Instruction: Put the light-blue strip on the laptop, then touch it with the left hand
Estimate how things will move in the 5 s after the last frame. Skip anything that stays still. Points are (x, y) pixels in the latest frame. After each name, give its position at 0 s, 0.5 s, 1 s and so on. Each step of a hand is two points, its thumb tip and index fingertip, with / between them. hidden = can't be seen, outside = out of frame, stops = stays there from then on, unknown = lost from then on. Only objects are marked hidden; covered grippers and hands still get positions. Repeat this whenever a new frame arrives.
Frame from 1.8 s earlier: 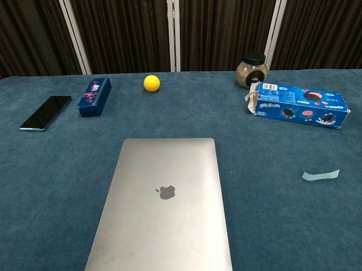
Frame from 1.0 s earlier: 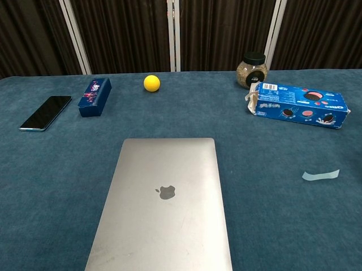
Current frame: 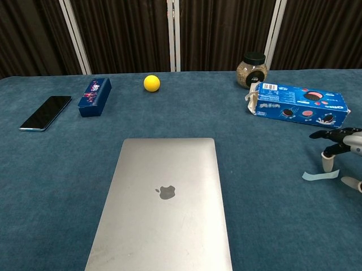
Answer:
light-blue paper strip: (321, 176) (321, 177) (314, 171) (250, 161) (186, 156) (158, 163) (155, 164) stops
right robot hand: (342, 179)/(328, 171) (338, 178)/(330, 174) (327, 168)/(325, 167) (263, 155)/(261, 154) (198, 146)/(195, 146) (169, 152)/(167, 152) (194, 165)/(150, 138) (291, 130)/(251, 83) outside outside outside
left robot hand: outside outside outside outside outside outside outside outside (18, 154)/(63, 108) (61, 146)/(89, 130) (107, 145)/(122, 152)

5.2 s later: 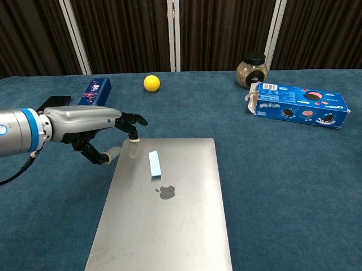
left robot hand: (120, 148)/(132, 157) (137, 159)/(148, 166) (145, 166)/(155, 171) (145, 171)/(155, 176) (144, 174)/(154, 180) (144, 176)/(154, 181) (143, 170)/(150, 179) (141, 175)/(149, 183) (143, 175)/(154, 180) (144, 178)/(154, 183) (143, 177)/(154, 183)

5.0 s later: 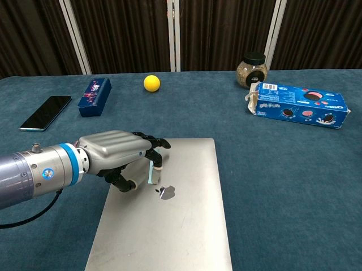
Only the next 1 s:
left robot hand: (143, 177)/(154, 183) (146, 156)/(155, 164) (84, 112)/(109, 61)

